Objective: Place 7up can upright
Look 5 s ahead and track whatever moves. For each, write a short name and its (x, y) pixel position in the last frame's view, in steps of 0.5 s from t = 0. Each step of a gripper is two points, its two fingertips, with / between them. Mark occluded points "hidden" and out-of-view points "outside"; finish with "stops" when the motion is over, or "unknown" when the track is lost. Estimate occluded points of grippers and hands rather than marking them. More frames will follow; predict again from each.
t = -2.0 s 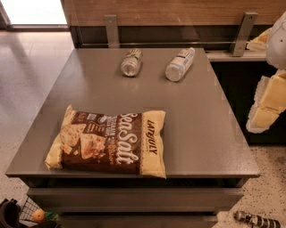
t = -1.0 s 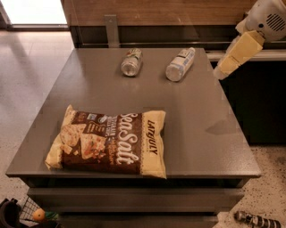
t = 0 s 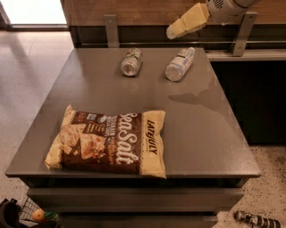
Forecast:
robot gripper with yellow fingers: (169, 34)/(215, 17) (166, 33)/(216, 20) (162, 32)/(217, 24) (154, 33)/(211, 28) (135, 38)/(193, 32) (127, 42)/(182, 36) (119, 45)/(171, 41) (116, 47)/(167, 43) (108, 53)/(158, 46) (108, 57)/(157, 51) (108, 61)/(156, 56)

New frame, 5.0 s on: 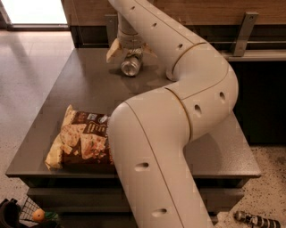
silver 7up can: (132, 62) (132, 62) (132, 62) (132, 62) (133, 62) (133, 62) (133, 62) (135, 60) (137, 55) (140, 50) (145, 42)
robot gripper with yellow fingers: (108, 61)/(156, 56) (109, 63)/(155, 59) (109, 66)/(154, 62) (111, 68)/(152, 65) (115, 69)/(150, 66) (119, 69)/(146, 67) (122, 68)/(144, 66) (124, 66)/(145, 63) (126, 61)/(147, 59) (130, 55)/(150, 53) (135, 46)/(156, 45)

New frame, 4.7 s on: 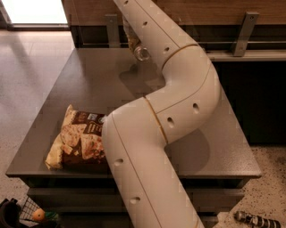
silver 7up can: (142, 47) (147, 40) (153, 34) (157, 22) (160, 21) (159, 20) (153, 19) (144, 25) (139, 28) (134, 31) (127, 40)
robot gripper with yellow fingers: (132, 52)/(152, 50) (137, 44)/(157, 42) (143, 38)/(164, 37) (143, 26)/(172, 21) (145, 25)/(172, 17) (145, 25)/(167, 15) (140, 21)/(158, 12) (131, 32)/(143, 20) (127, 37)/(137, 24) (123, 40)/(133, 27) (116, 48)/(126, 36)

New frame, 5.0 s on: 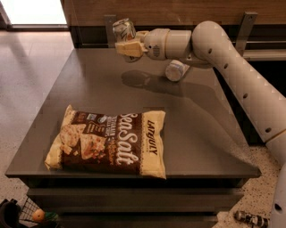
silver 7up can: (127, 40) (126, 47) (128, 54) (122, 59) (113, 61) (115, 64) (118, 68) (121, 70) (123, 71) stops
robot gripper with yellow fingers: (116, 48)/(126, 36) (115, 54)/(125, 42) (117, 62)/(127, 50) (112, 67)/(122, 55) (103, 69)/(112, 57) (105, 71)/(115, 59) (108, 75)/(118, 63) (110, 77)/(120, 65) (112, 79)/(122, 67) stops

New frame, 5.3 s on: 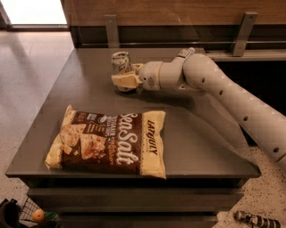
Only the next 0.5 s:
robot gripper with yellow fingers: (112, 80)/(122, 68) (109, 89)/(122, 64)

